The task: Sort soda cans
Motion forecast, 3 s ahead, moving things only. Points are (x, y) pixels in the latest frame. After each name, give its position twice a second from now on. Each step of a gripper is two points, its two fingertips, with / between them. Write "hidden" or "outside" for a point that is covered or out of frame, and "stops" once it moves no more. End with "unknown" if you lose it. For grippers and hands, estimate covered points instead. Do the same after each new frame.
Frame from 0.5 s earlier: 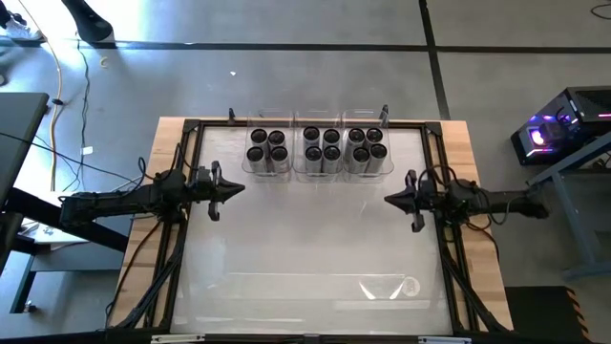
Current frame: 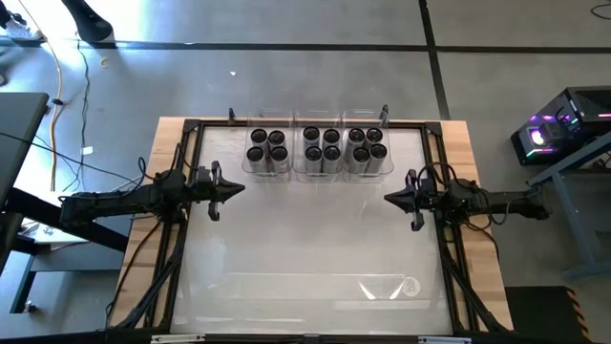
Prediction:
robot's left gripper: (245, 188)/(245, 188) (240, 188)/(240, 188) (238, 187)/(238, 187) (237, 195)/(237, 195) (236, 203)/(236, 203) stops

